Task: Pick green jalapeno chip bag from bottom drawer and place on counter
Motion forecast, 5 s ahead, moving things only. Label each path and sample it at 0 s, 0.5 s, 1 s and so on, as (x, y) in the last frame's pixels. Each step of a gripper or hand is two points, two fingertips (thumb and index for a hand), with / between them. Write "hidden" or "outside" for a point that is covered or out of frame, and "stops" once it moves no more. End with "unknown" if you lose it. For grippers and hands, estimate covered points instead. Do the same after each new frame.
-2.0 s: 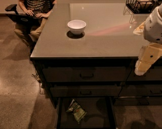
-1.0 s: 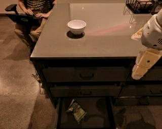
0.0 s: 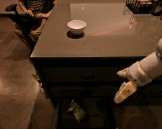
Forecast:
robot gripper: (116, 102)/(117, 73) (111, 108)/(113, 82) (109, 109)/(112, 85) (107, 110)/(110, 89) (104, 111)/(108, 92) (100, 111)/(106, 95) (97, 112)/(104, 96) (94, 112)/(101, 97) (90, 114)/(97, 100) (87, 117)/(94, 104) (86, 117)/(94, 104)
human hand on the left: (33, 14)/(33, 16) (33, 11)/(33, 16) (32, 11)/(32, 15) (32, 12)/(32, 15) (32, 12)/(32, 15) (32, 12)/(33, 16) (33, 10)/(33, 16) (28, 11)/(27, 15) (15, 16)/(13, 20) (33, 9)/(32, 11) (33, 9)/(31, 12)
human hand on the right: (37, 14)/(36, 16) (37, 14)/(36, 16) (37, 14)/(36, 16) (37, 14)/(36, 16) outside outside outside outside (39, 13)/(42, 18) (38, 11)/(37, 14) (38, 12)/(37, 14)

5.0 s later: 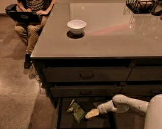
green jalapeno chip bag: (77, 111) (77, 111) (77, 111) (77, 111) (77, 111) (77, 111) (77, 111) (77, 109) (77, 108) (77, 107) (77, 107)
robot gripper: (86, 117)/(94, 104) (84, 118)/(92, 104) (80, 119)/(88, 104) (77, 118)/(85, 103) (76, 118)/(84, 103) (74, 119)/(82, 103) (72, 119)/(81, 104) (73, 116)/(81, 103) (74, 113)/(80, 104) (75, 111)/(79, 105) (76, 110)/(79, 106)

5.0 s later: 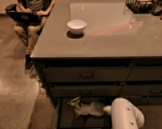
green jalapeno chip bag: (77, 107) (79, 107) (81, 106) (81, 106) (83, 106) (86, 106) (89, 106) (90, 103) (93, 100) (98, 93) (101, 86)
robot gripper: (76, 110)/(79, 106) (79, 110)/(81, 105) (80, 110)/(82, 104) (81, 111)/(83, 103) (84, 111)/(85, 103) (87, 111)/(88, 102) (90, 111)/(91, 101) (92, 109)/(92, 98) (96, 106)/(95, 94) (102, 100)/(101, 87) (105, 94)/(104, 80)

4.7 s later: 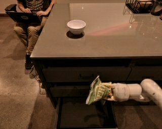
green jalapeno chip bag: (100, 91) (102, 84) (103, 78) (105, 70) (107, 60) (109, 51) (116, 41) (123, 30) (123, 23) (121, 18) (120, 18)
robot gripper: (104, 99)/(103, 85) (106, 92)/(105, 78) (107, 86)/(107, 71) (109, 78)/(108, 63) (111, 70)/(111, 53) (114, 61)/(113, 44) (121, 51)/(120, 33) (128, 40)/(128, 23) (127, 32)/(127, 14) (126, 26)/(124, 9) (125, 26)/(122, 10)
human hand on the right: (38, 12)/(37, 15) (38, 12)/(37, 15) (38, 12)/(37, 15) (38, 12)/(37, 15) (38, 12)/(37, 15) (38, 12)/(37, 15) (38, 12)/(37, 15) (38, 12)/(37, 14) (39, 12)/(39, 14) (40, 9)/(41, 11) (39, 5)/(38, 7)

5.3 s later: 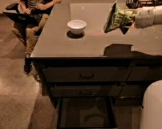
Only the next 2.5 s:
green jalapeno chip bag: (120, 19) (119, 22) (115, 31) (112, 40) stops
robot gripper: (124, 26)/(121, 11) (124, 28)/(121, 14) (121, 35)/(119, 9) (120, 39)/(120, 2) (125, 36)/(126, 1) (127, 34)/(130, 0)
human hand on the right: (37, 4)/(36, 7) (38, 9)/(37, 12) (38, 12)/(36, 14) (37, 13)/(35, 15) stops

